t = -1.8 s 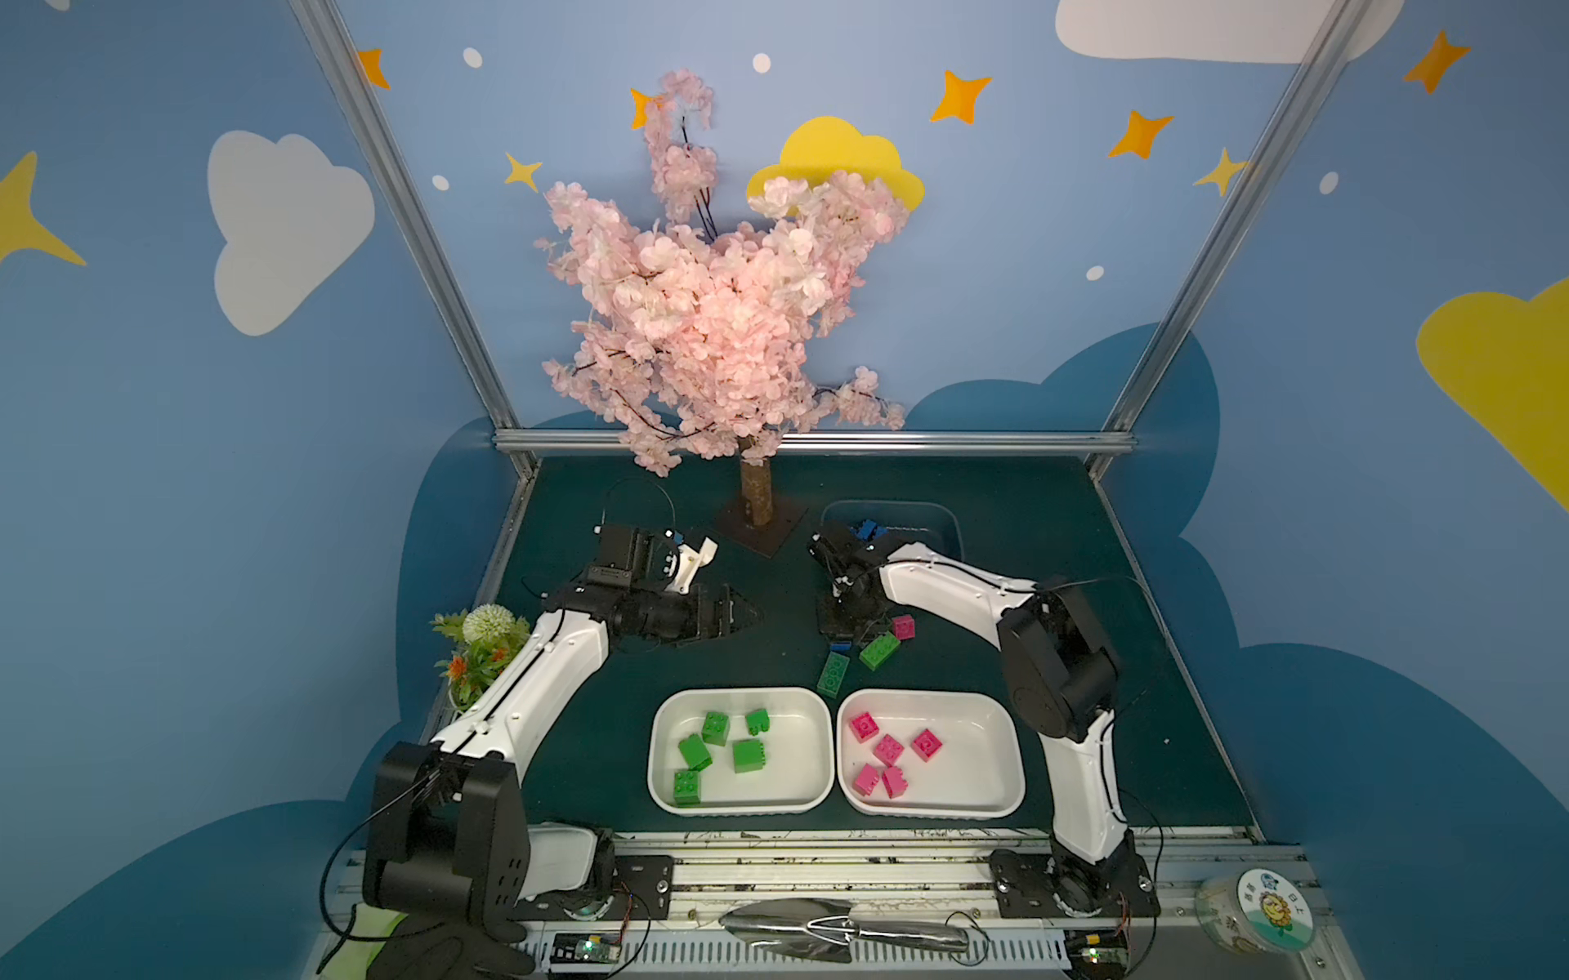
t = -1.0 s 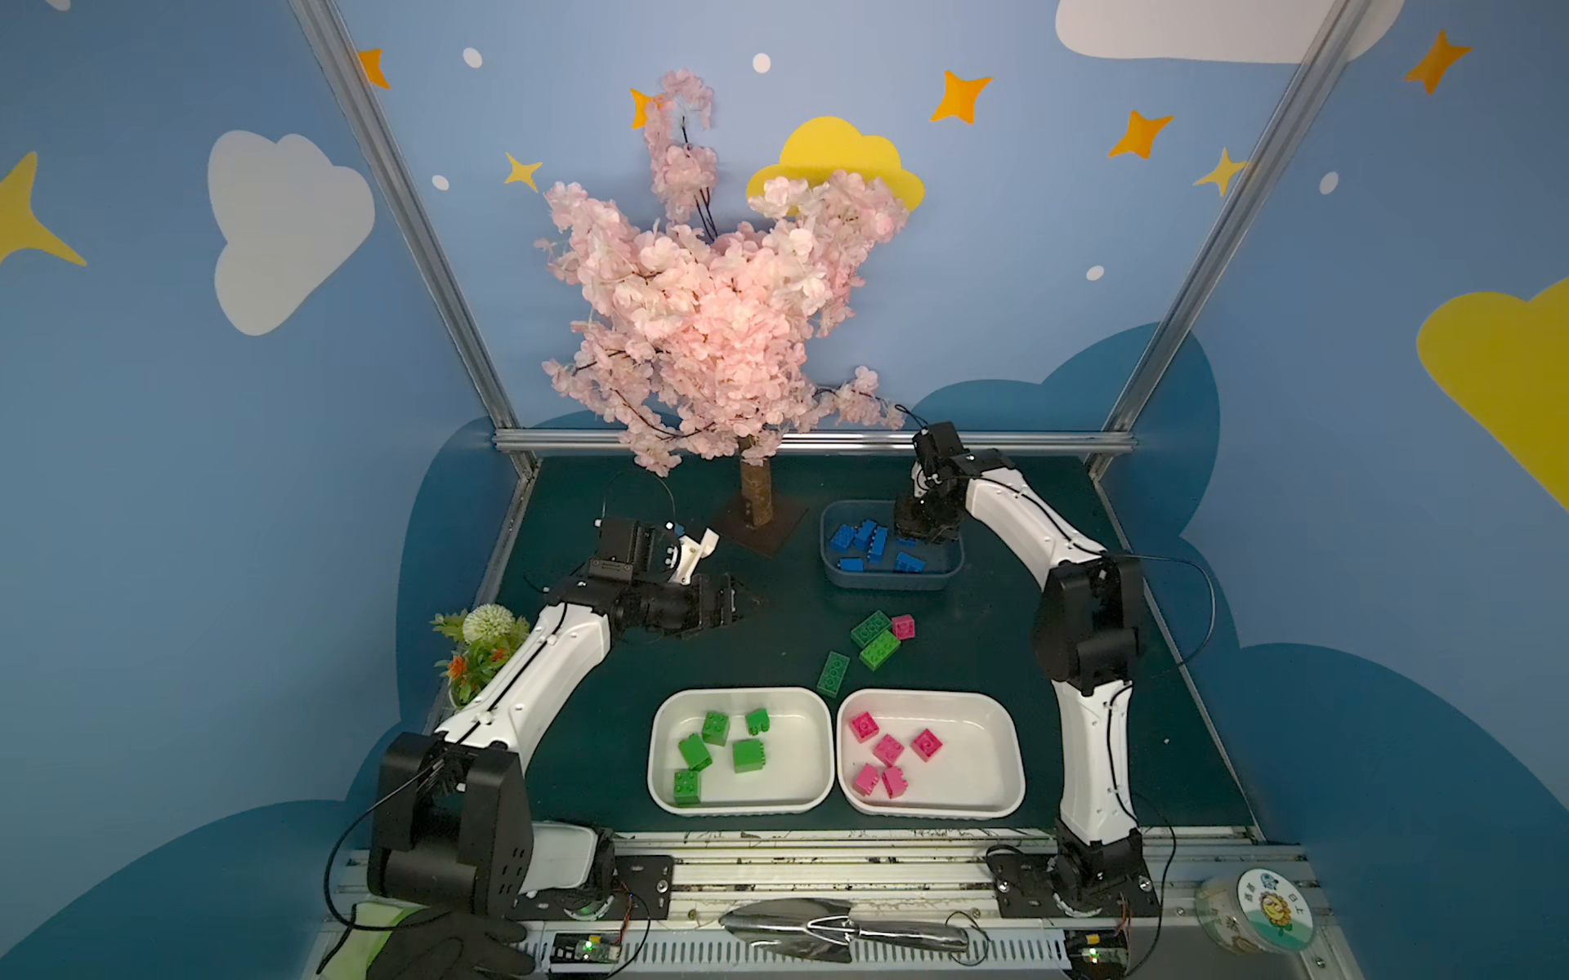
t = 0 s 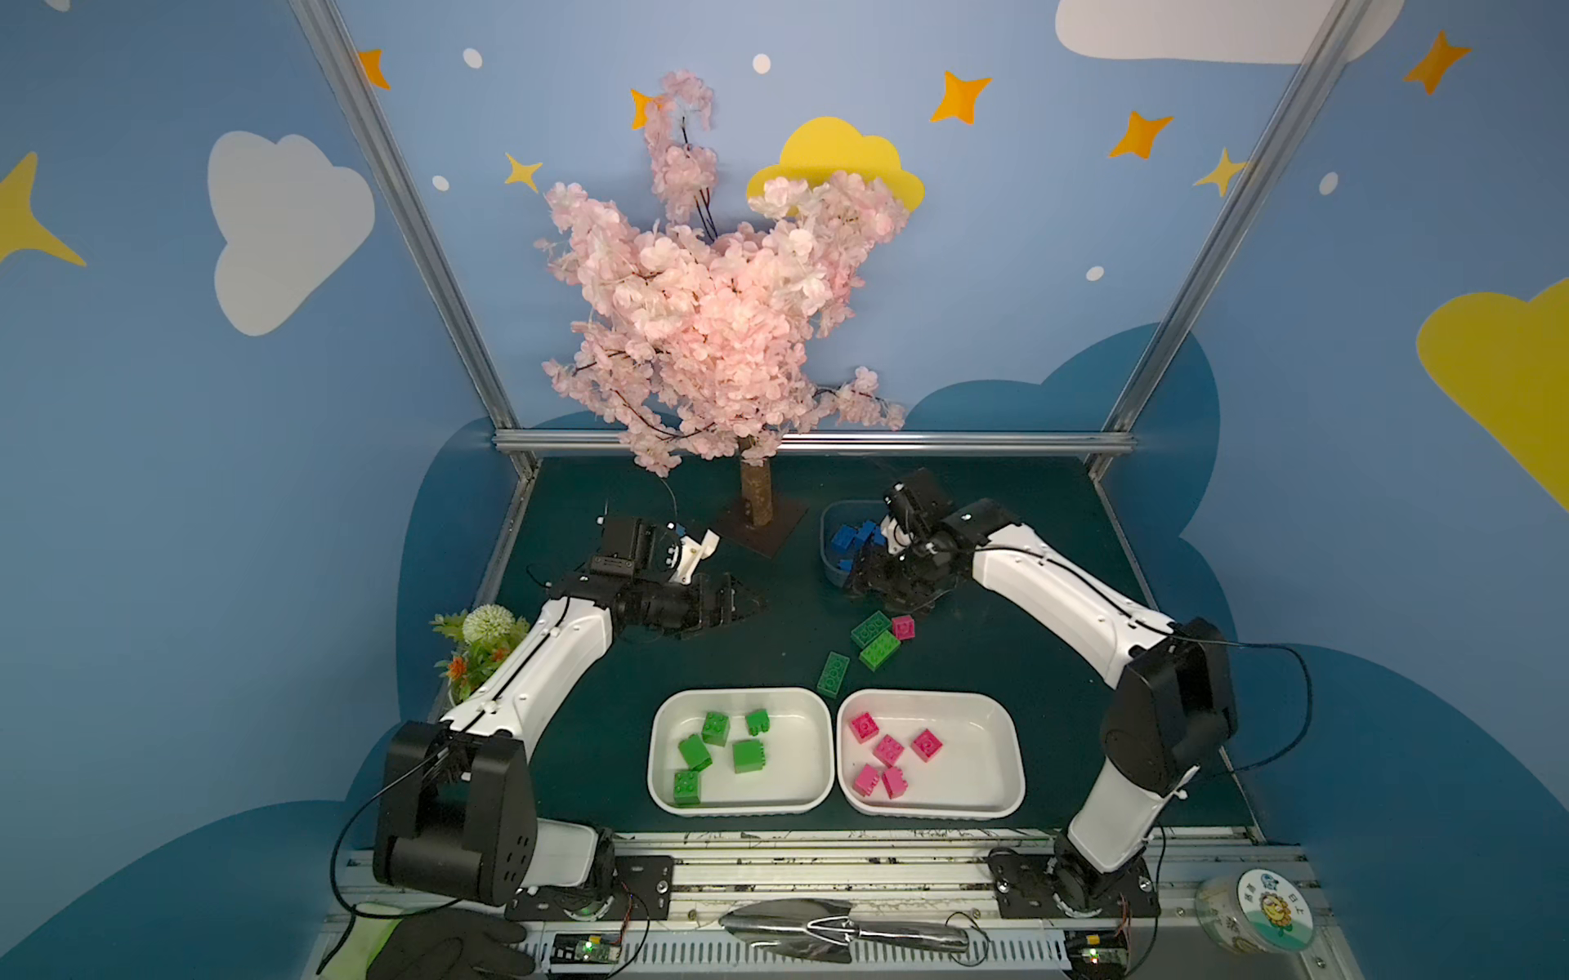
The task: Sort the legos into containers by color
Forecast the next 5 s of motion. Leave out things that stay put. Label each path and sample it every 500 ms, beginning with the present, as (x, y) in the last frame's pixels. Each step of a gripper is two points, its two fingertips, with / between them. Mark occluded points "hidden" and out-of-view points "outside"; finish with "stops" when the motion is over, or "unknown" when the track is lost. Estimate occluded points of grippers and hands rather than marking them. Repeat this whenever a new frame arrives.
long dark green lego brick: (833, 671) (833, 671) (833, 676) (832, 659) (810, 692) (787, 744) stops
left gripper: (760, 605)/(760, 593) (758, 608)/(758, 593) (755, 617)/(755, 603) (750, 615)/(750, 600) (744, 618)/(744, 603) (740, 626)/(740, 611) stops
right gripper: (856, 586)/(890, 608) (824, 647)/(860, 661) (819, 664)/(853, 671) (816, 652)/(844, 659) (792, 686)/(821, 691) (791, 712)/(823, 717) (861, 634)/(895, 645) (865, 620)/(897, 636) stops

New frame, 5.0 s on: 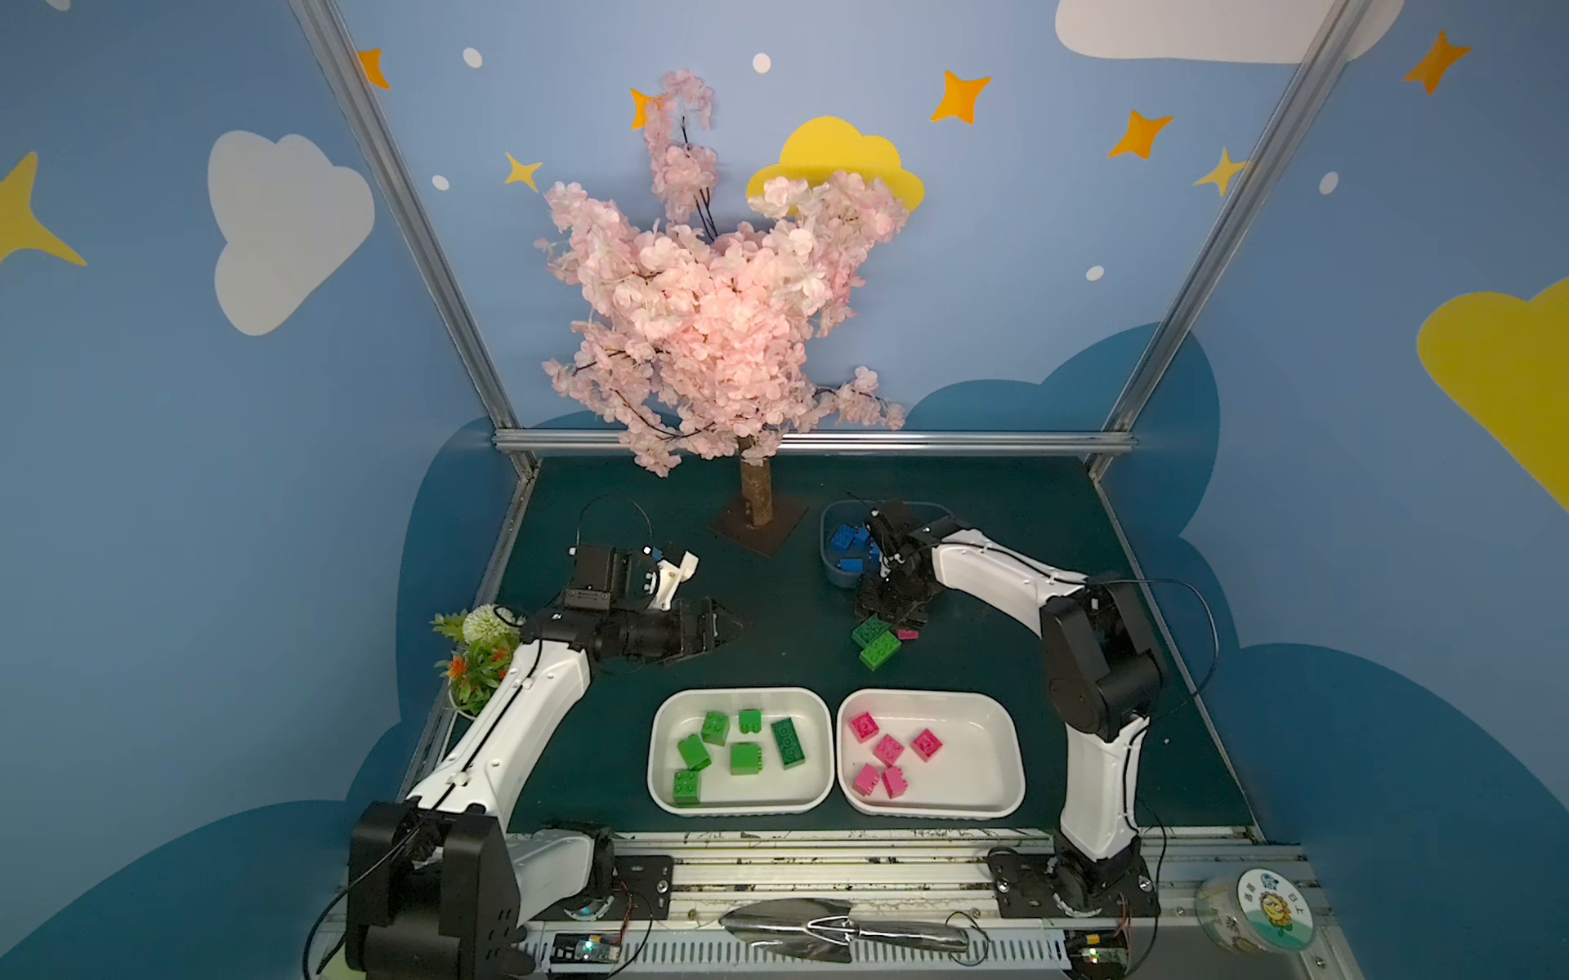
long dark green lego brick: (870, 627) (870, 629) (863, 626) (859, 626) (839, 656) (799, 709) (781, 782) stops
long bright green lego brick: (878, 649) (878, 649) (874, 653) (873, 654) hidden hidden hidden (873, 654) (872, 654) (865, 657) (839, 700)
right gripper: (863, 612)/(895, 630) (863, 616)/(895, 634) (850, 616)/(880, 627) (845, 620)/(874, 626) (829, 659)/(856, 666) (799, 723)/(819, 738) (785, 764)/(807, 777) (856, 648)/(879, 661) (873, 637)/(902, 660) (856, 639)/(883, 652) (825, 688)/(851, 700)

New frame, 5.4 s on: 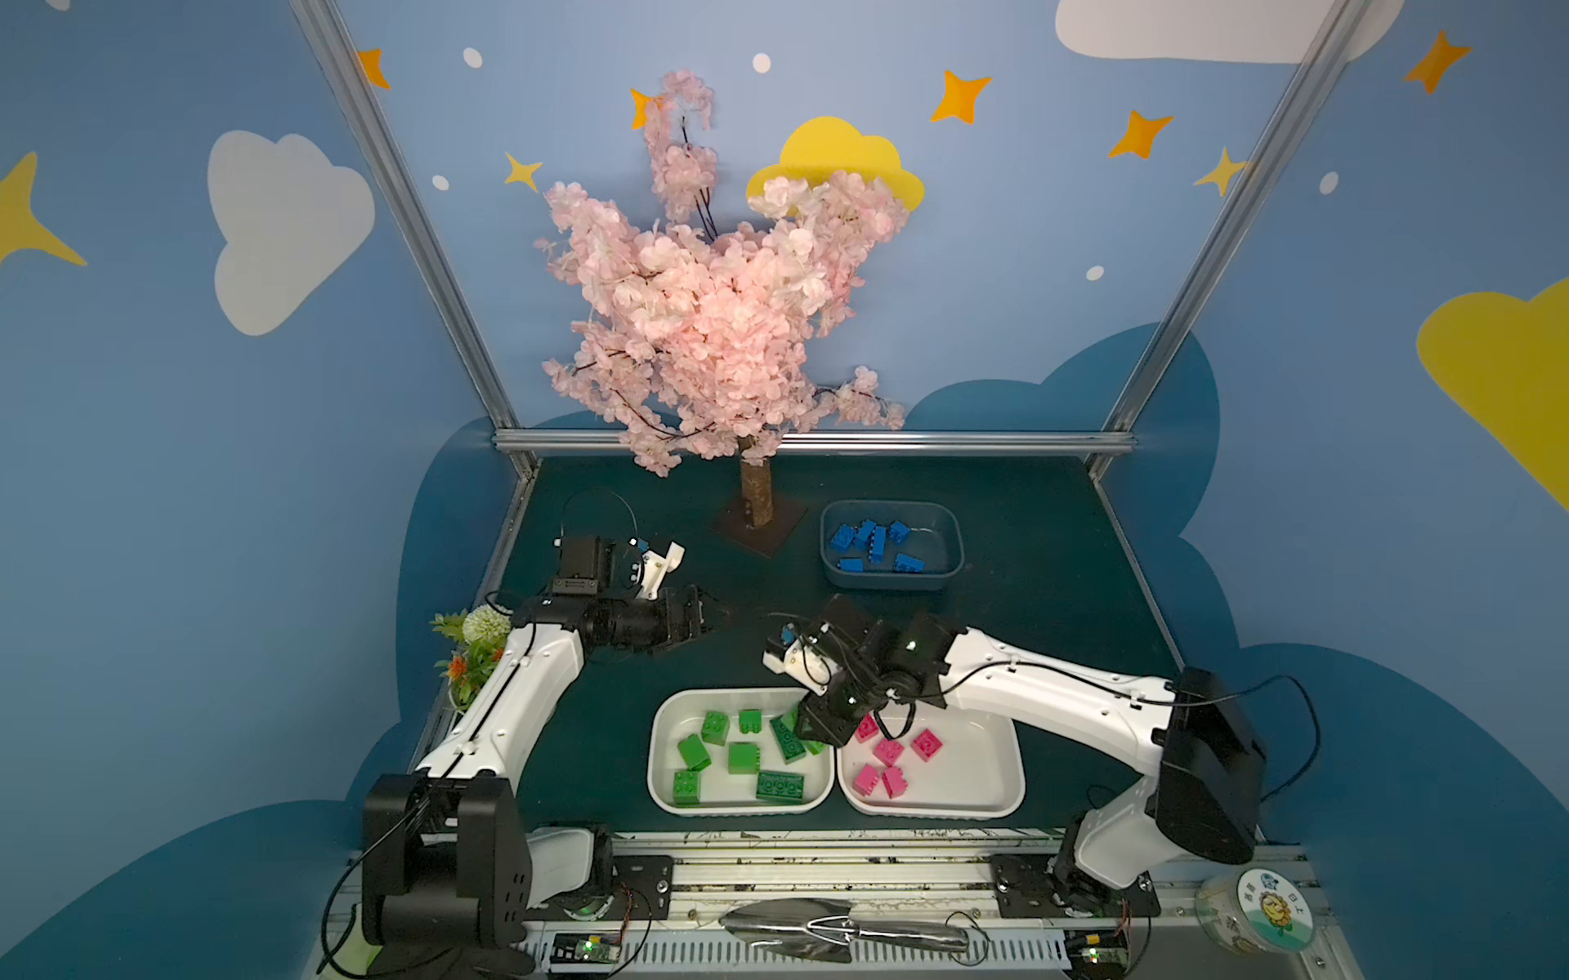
long bright green lego brick: (816, 737) (772, 772) stops
small pink lego brick: hidden (914, 632) hidden hidden hidden hidden hidden hidden hidden hidden (946, 786)
left gripper: (728, 620)/(728, 605) (728, 620)/(728, 605) (728, 620)/(728, 605) (726, 616)/(726, 601) (728, 615)/(728, 600) (728, 620)/(728, 605) (731, 622)/(731, 608) (731, 622)/(731, 608) (731, 622)/(731, 608) (717, 612)/(717, 597) (697, 606)/(698, 587)
right gripper: (799, 730)/(824, 742) (765, 767)/(787, 782) (848, 659)/(875, 679) (895, 641)/(922, 652) (900, 632)/(927, 642) (897, 632)/(924, 652) (905, 635)/(922, 647) (900, 637)/(916, 649) (931, 733)/(948, 745) (940, 717)/(962, 737) (953, 670)/(975, 699)

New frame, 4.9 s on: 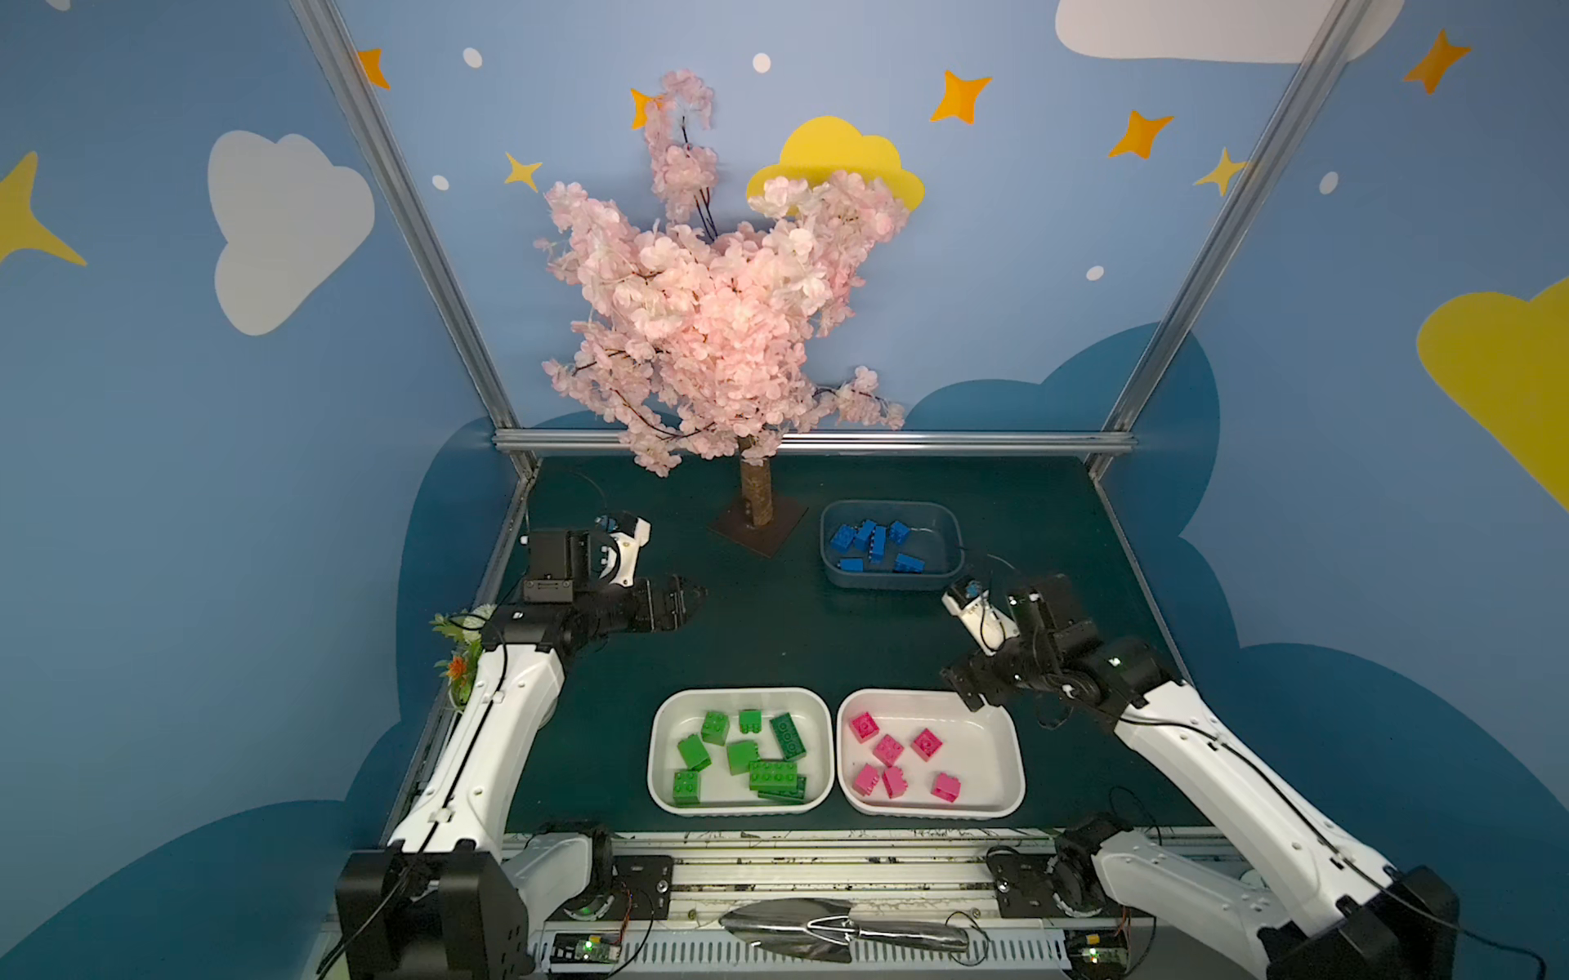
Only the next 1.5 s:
left gripper: (704, 603)/(704, 586) (673, 617)/(675, 594) (675, 636)/(677, 605) (673, 634)/(675, 600)
right gripper: (941, 676)/(968, 706) (999, 644)/(1003, 671) (1004, 617)/(1002, 648) (1005, 597)/(1000, 631)

